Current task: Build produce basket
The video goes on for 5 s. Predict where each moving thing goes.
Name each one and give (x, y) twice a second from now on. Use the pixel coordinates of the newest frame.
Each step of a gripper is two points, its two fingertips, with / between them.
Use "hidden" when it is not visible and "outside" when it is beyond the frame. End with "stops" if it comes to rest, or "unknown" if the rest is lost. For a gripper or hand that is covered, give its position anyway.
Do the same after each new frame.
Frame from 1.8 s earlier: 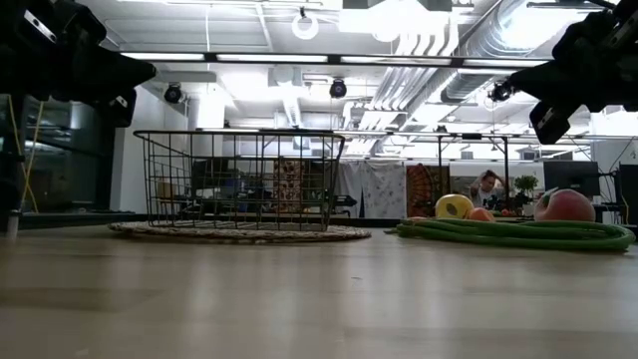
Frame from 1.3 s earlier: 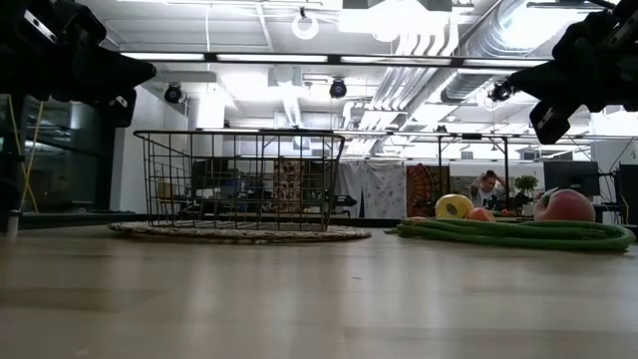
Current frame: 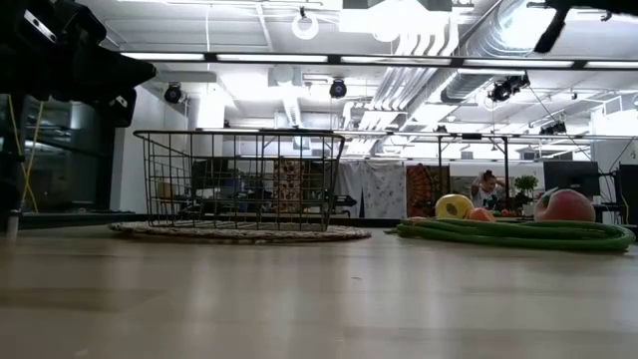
bunch of long green beans: (514, 233) (514, 233) (514, 233) (514, 233) (514, 233) (514, 233) (514, 233) (514, 233) (516, 233) (528, 219) (457, 120)
robot's left gripper: (154, 72)/(154, 72) (156, 24)/(156, 24) outside outside outside outside outside outside outside outside outside
robot's right gripper: outside outside outside outside (449, 36)/(454, 53) (447, 103)/(463, 118) (443, 194)/(466, 195) (425, 235)/(450, 234) (431, 246)/(451, 244) (456, 206)/(459, 206) (413, 27)/(413, 28)

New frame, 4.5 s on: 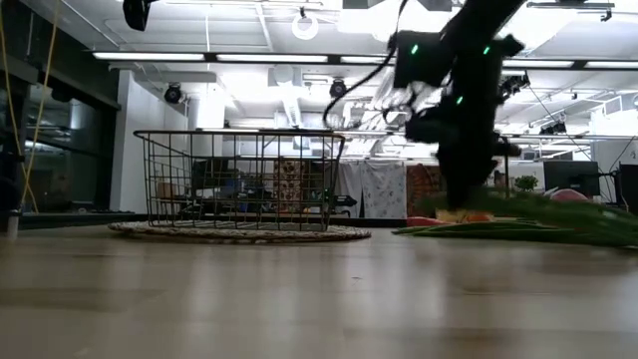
bunch of long green beans: (528, 219) (457, 120) (432, 111) (394, 94) (370, 89) (372, 83) (381, 67) (388, 54) (384, 52) (320, 44) (256, 36)
robot's left gripper: outside outside outside outside outside outside outside outside outside outside (281, 5)/(281, 5)
robot's right gripper: (456, 206)/(459, 206) (413, 27)/(413, 28) outside outside outside outside outside outside outside outside outside

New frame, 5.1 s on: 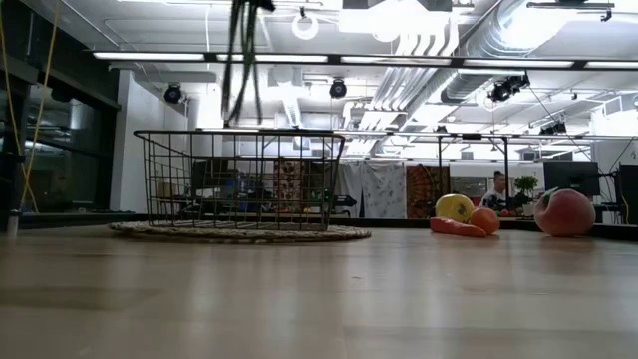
bunch of long green beans: (243, 35) (244, 69) (244, 104) (242, 140) (244, 154) (247, 167) (250, 178) (254, 189) stops
robot's left gripper: (271, 13)/(271, 13) (254, 63)/(254, 63) (240, 123)/(240, 123) (221, 160)/(221, 160) (212, 186)/(212, 186) (222, 176)/(219, 174) (222, 149)/(211, 143) (220, 125)/(209, 117) (258, 102)/(261, 89) (250, 63)/(256, 49) (249, 61)/(255, 47)
robot's right gripper: outside (310, 12)/(310, 13) (302, 93)/(303, 93) (306, 123)/(306, 123) (311, 157)/(311, 157) (311, 156)/(312, 156) (311, 155)/(312, 156) (311, 155)/(312, 156) (314, 158)/(315, 159) (304, 146)/(320, 156) (285, 124)/(302, 137)

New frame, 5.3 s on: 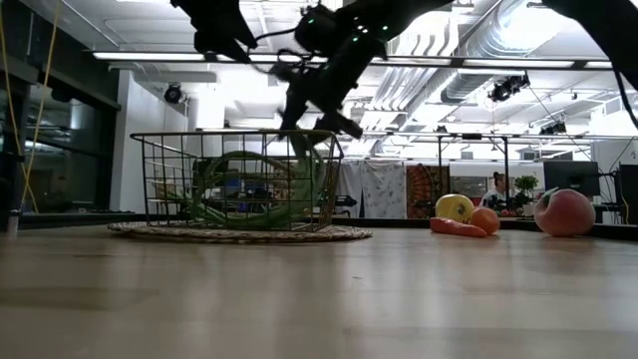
bunch of long green beans: (252, 191) (252, 189) (253, 199) (254, 204) stops
orange carrot: (457, 227) (457, 227) (457, 227) (457, 227) (457, 227) (457, 227) (457, 227) (457, 227) (456, 228) (451, 218) (421, 151)
robot's left gripper: (248, 62)/(254, 49) (246, 64)/(254, 53) (245, 64)/(254, 53) (266, 47)/(272, 24) (242, 23)/outside (238, 21)/outside (231, 7)/outside stops
robot's right gripper: (281, 141)/(298, 153) (266, 140)/(284, 150) (263, 121)/(279, 131) (324, 111)/(336, 114) (377, 45)/(386, 63) (393, 47)/(404, 66) (435, 189)/(457, 190) (433, 216)/(453, 216) (429, 228)/(450, 228) (436, 228)/(444, 228) (402, 137)/(407, 138)

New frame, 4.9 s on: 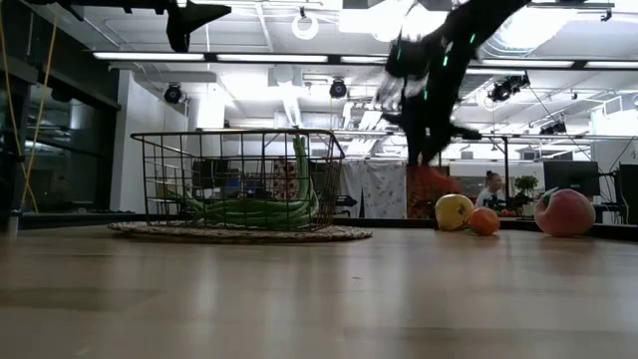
orange carrot: (436, 178) (361, 40) (316, 3) (307, 2) (308, 2) (309, 3) (290, 46) (271, 89) (255, 137) (245, 194) (249, 196)
robot's left gripper: (231, 8)/outside (238, 8)/outside outside (320, 5)/outside outside outside outside (259, 54)/(260, 52) (261, 162)/(258, 163) (247, 205)/(244, 206) (248, 207)/(244, 210)
robot's right gripper: (412, 168)/(418, 169) (352, 5)/(355, 11) outside outside outside outside outside outside outside stops

